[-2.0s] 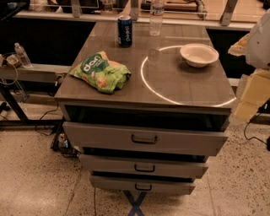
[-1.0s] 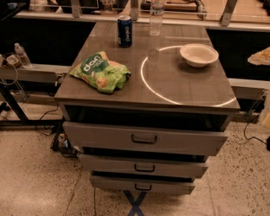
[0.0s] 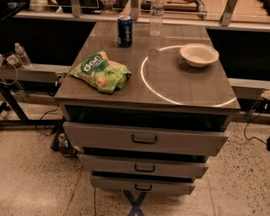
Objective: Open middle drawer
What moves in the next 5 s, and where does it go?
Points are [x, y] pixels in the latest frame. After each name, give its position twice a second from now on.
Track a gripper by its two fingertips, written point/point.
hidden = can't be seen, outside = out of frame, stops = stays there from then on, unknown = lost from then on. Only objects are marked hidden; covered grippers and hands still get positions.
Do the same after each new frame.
robot gripper: [262, 95]/[268, 165] [261, 117]/[268, 187] [257, 143]/[268, 209] [248, 150]/[259, 212] [238, 157]/[251, 214] [225, 168]/[231, 214] [210, 171]/[212, 214] [209, 172]/[210, 214] [200, 174]/[201, 214] [190, 172]/[189, 214] [180, 164]/[179, 212]

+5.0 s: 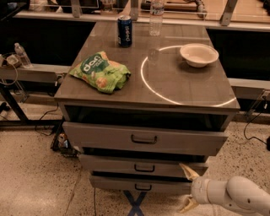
robot gripper: [180, 164]/[179, 212] [176, 158]/[174, 204] [173, 157]/[170, 199] [170, 162]/[167, 194] [170, 169]/[169, 189] [170, 176]/[170, 183] [168, 176]/[168, 179] [167, 170]/[166, 181] [167, 158]/[164, 193] [169, 154]/[165, 198] [167, 156]/[164, 197]

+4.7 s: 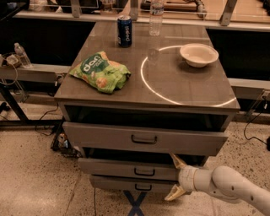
gray drawer with black handle: [143, 166] [143, 166] [143, 167] [143, 170] [144, 172] [144, 173] [144, 174] [143, 176] [143, 176] [143, 177] [143, 180]
robot gripper: [170, 153]/[165, 200] [166, 157]/[164, 196] [165, 163]/[164, 188] [165, 171]/[166, 182] [167, 175]/[167, 185] [169, 178]/[169, 188] [171, 181]/[171, 192] [171, 184]/[171, 196] [173, 185]/[175, 207] [177, 187]/[179, 214] [180, 194]/[181, 214]

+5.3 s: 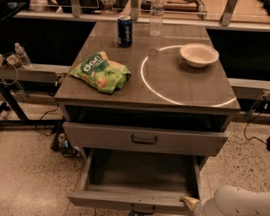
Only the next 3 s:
robot gripper: [181, 198]/[183, 214] [182, 201]/[183, 214] [182, 203]/[183, 214] [191, 185]/[190, 214] [195, 178]/[194, 214] [218, 163]/[214, 214] [239, 149]/[232, 213]

